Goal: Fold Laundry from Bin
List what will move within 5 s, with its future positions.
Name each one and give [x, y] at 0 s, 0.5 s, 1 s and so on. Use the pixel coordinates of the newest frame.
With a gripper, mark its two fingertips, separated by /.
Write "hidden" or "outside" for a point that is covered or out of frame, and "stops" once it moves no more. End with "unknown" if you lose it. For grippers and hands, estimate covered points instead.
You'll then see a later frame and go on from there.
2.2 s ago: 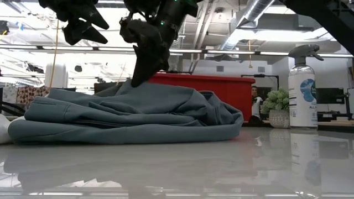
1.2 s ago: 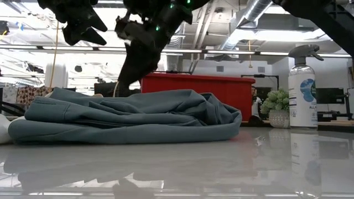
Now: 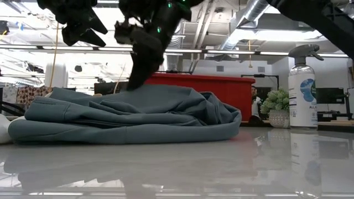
blue-gray garment: [129, 116] [128, 110] [128, 108] [128, 108] [128, 108] [129, 108] [129, 108] [130, 107] [137, 104] [149, 101] [160, 98]
robot's left gripper: [106, 44]/[107, 33] [105, 43]/[107, 31] [47, 52]/[28, 37] [60, 81]/[39, 79] [71, 76]/[52, 79] [69, 103]/[49, 112] [68, 107]/[56, 114] [66, 108]/[65, 108] [109, 82]/[109, 82] [155, 64]/[155, 64] [171, 41]/[171, 41]
robot's right gripper: [130, 89]/[130, 90] [110, 64]/[110, 64] [108, 58]/[108, 58] [109, 59]/[110, 60] [109, 59]/[109, 60] [111, 60]/[111, 61] [116, 63]/[117, 63] [120, 57]/[121, 57] [153, 38]/[154, 39] [189, 25]/[189, 25] [199, 9]/[199, 9]

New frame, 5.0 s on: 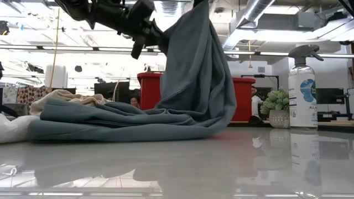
blue-gray garment: [160, 98] [163, 101] [158, 104] [151, 107] [145, 108] [139, 108] [138, 107] [137, 105] [134, 101] [130, 101] [127, 108]
robot's left gripper: [171, 41]/[171, 41] [181, 48]/[181, 48] [169, 64]/[169, 64] [169, 62]/[169, 62] [161, 67]/[161, 67] [156, 69]/[156, 69] [148, 70]/[148, 70] [132, 73]/[132, 73] [119, 60]/[119, 60] [101, 78]/[101, 78] [99, 78]/[98, 78]
robot's right gripper: [199, 9]/[199, 9] [198, 13]/[198, 14] [200, 30]/[201, 30] [212, 54]/[212, 54] [209, 65]/[209, 65] [203, 75]/[203, 75] [194, 69]/[194, 68] [182, 65]/[182, 65] [173, 59]/[173, 59] [168, 61]/[168, 61] [167, 63]/[170, 65]

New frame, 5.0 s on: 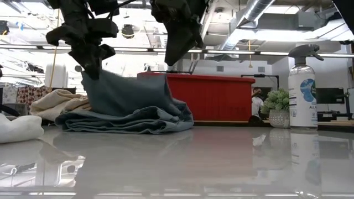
blue-gray garment: [127, 108] [127, 115] [127, 115] [128, 116] [136, 116] [144, 117] stops
robot's left gripper: [99, 78]/[98, 78] [106, 75]/[100, 73] [124, 71]/[125, 64] [108, 110]/[111, 106] [113, 122]/[118, 116] [138, 83]/[141, 72] [107, 71]/[110, 50] [67, 109]/[84, 98] [90, 119]/[107, 103] [106, 128]/[122, 112] [114, 129]/[128, 111]
robot's right gripper: [167, 63]/[170, 65] [146, 53]/[153, 58] [138, 75]/[144, 78] [162, 114]/[168, 115] [170, 121]/[175, 122] [182, 88]/[187, 90] [191, 80]/[208, 88] [186, 103]/[207, 110] [186, 107]/[207, 115] [184, 120]/[206, 128] [189, 118]/[211, 127]

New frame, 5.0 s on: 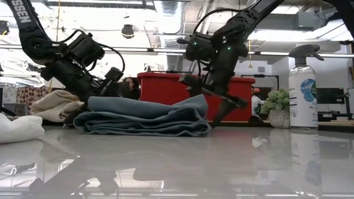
blue-gray garment: [145, 117] [148, 117] [148, 117] [149, 117] [149, 117] [149, 117] [149, 117] [150, 117] [151, 114] [144, 108] [128, 92]
robot's left gripper: [114, 129]/[128, 111] [115, 127]/[130, 110] [107, 135]/[123, 118] [105, 127]/[122, 116] [109, 127]/[126, 116] [111, 126]/[127, 114] [111, 126]/[128, 114] [123, 130]/[139, 116] [134, 133]/[135, 132] [136, 109]/[138, 108] [126, 80]/[128, 78]
robot's right gripper: [189, 118]/[211, 127] [191, 123]/[214, 131] [191, 124]/[213, 132] [192, 125]/[214, 132] [191, 123]/[214, 131] [197, 102]/[221, 110] [191, 113]/[217, 120] [178, 127]/[204, 137] [192, 136]/[196, 137] [184, 109]/[188, 111] [170, 77]/[173, 80]

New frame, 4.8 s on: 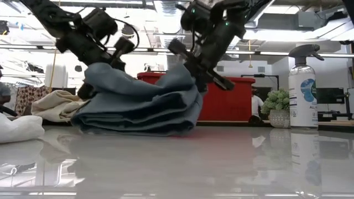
blue-gray garment: [139, 104] [110, 74] [81, 44] [53, 22] [32, 12] [10, 8] [0, 10] [1, 24] [2, 56] [4, 74] [6, 77]
robot's left gripper: [131, 91]/[133, 89] [113, 60]/[114, 58] [81, 25]/[82, 22] [54, 5]/[56, 2] outside outside outside outside outside outside outside
robot's right gripper: [178, 93]/[181, 96] [154, 44]/[157, 47] outside/[142, 5] outside outside outside outside outside outside outside outside

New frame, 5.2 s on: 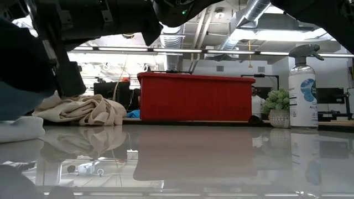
blue-gray garment: [6, 77] [13, 88] [17, 93] [17, 93] [17, 96] [17, 99] [18, 102] stops
robot's right gripper: outside outside/[8, 67] [79, 34]/[102, 59] outside outside outside outside outside outside outside outside

